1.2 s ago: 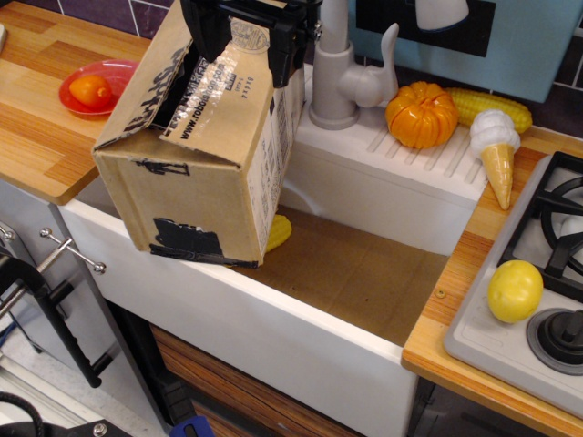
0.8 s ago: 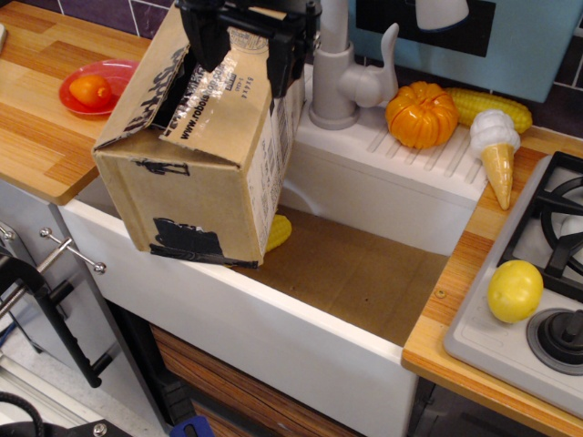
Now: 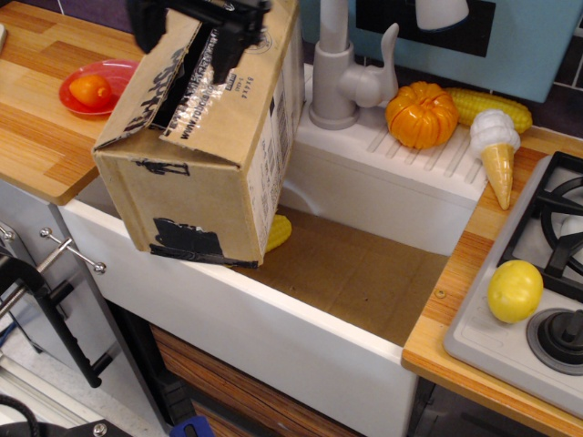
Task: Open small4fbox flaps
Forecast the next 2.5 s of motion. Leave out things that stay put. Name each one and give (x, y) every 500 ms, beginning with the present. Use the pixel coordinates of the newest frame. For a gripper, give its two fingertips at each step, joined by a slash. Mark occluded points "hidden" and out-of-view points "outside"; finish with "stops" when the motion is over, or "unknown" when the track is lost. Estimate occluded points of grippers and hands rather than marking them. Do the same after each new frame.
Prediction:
brown cardboard box: (206, 129) (205, 129) (204, 128) (198, 125) (190, 121) (189, 122)
black robot gripper: (147, 52)/(219, 84) (113, 67)/(182, 98) (92, 66)/(159, 98) (51, 49)/(113, 84) (0, 34)/(53, 71) (0, 60)/(34, 97)

